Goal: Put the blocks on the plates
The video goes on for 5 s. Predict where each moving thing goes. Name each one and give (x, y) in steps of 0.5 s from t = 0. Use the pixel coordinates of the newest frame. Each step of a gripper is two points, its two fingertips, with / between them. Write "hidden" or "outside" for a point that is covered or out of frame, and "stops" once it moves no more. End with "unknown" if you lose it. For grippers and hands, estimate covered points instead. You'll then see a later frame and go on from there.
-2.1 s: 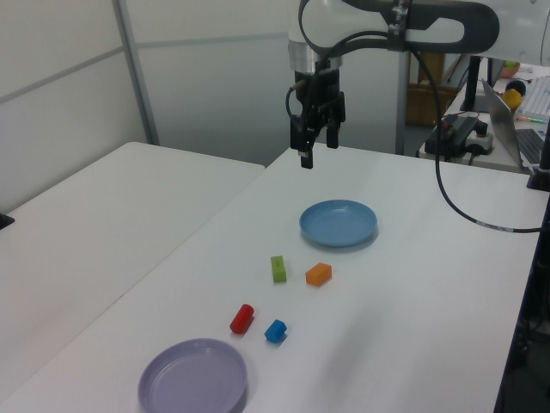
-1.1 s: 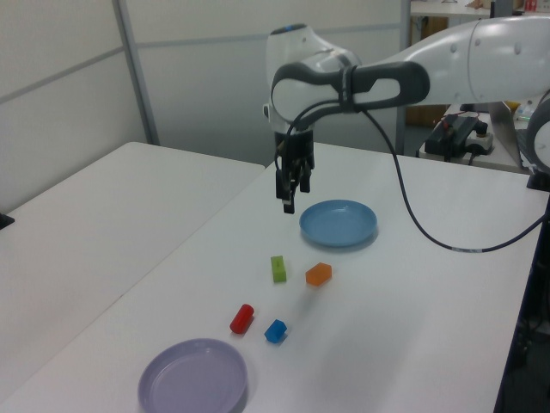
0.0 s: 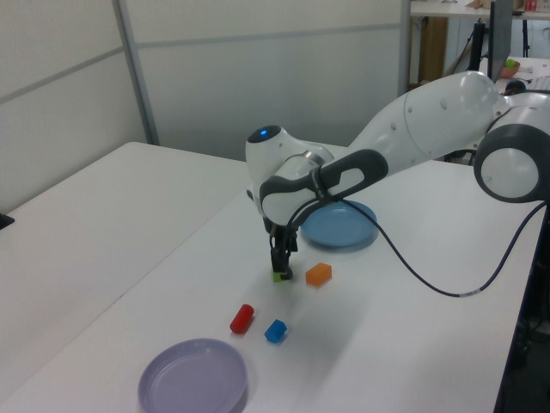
green block: (278, 269) (278, 269) (279, 266) (297, 218) (328, 216) (333, 221) (327, 226) (327, 226) hidden (327, 226) (327, 226)
gripper: (295, 251)/(288, 276) (278, 254)/(273, 279) (278, 256)/(274, 275) (297, 212)/(289, 228) (335, 204)/(327, 219) (335, 209)/(327, 225) (337, 198)/(323, 218) (339, 222)/(323, 242) (331, 256)/(314, 278) (324, 269)/(306, 289) (327, 259)/(307, 280)

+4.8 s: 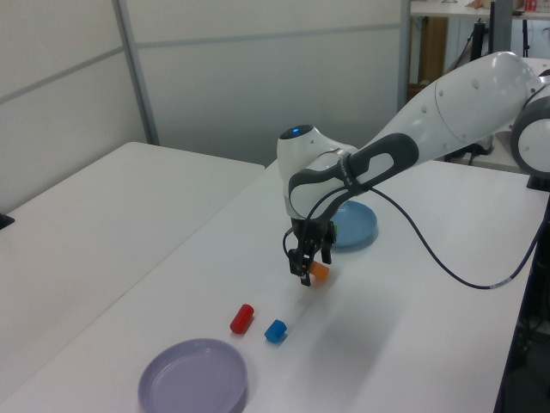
orange block: (318, 271) (315, 273) (315, 272) (322, 254) (340, 213) (355, 226) (347, 231) stops
gripper: (327, 265)/(308, 284) (327, 258)/(307, 279) (319, 267)/(307, 284) (314, 267)/(310, 275) (340, 210)/(335, 217) (356, 226)/(350, 233) (356, 220)/(344, 232) (322, 216)/(306, 235) (285, 255)/(270, 278) (266, 281)/(252, 307) (253, 302)/(239, 331)

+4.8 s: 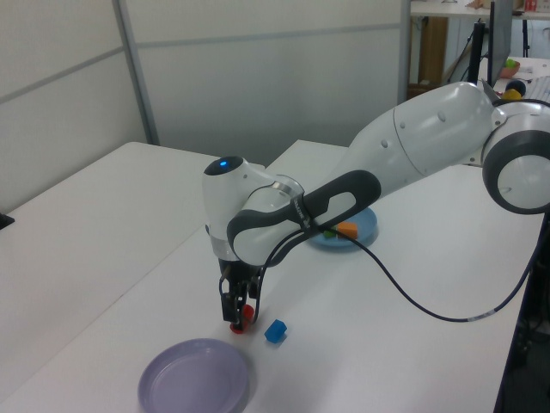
red cylinder block: (242, 319) (244, 319) (232, 308) (215, 321) (196, 357) (182, 372) (171, 370) stops
gripper: (255, 298)/(240, 327) (254, 306)/(239, 334) (247, 306)/(235, 326) (218, 317)/(205, 339) (197, 346)/(182, 371) (192, 353)/(174, 384) (206, 314)/(182, 349) (257, 298)/(232, 328) (285, 300)/(263, 331) (286, 315)/(269, 340) (282, 325)/(274, 338)

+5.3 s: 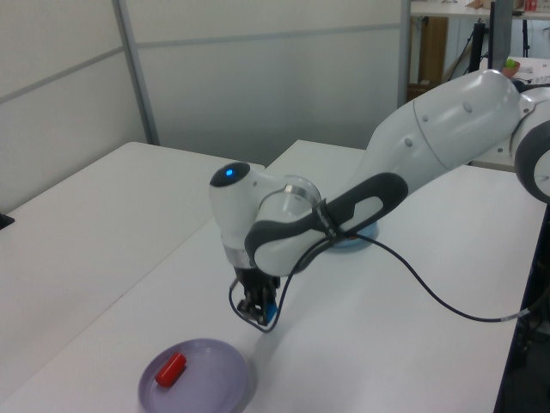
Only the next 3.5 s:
blue cube: (267, 312) (231, 316) (209, 358) (196, 377) stops
gripper: (274, 313)/(266, 326) (226, 319)/(217, 333) (209, 360)/(199, 375) (210, 353)/(194, 376) (232, 318)/(207, 353) (297, 223)/(271, 253) (325, 179)/(298, 198) (333, 158)/(306, 176)

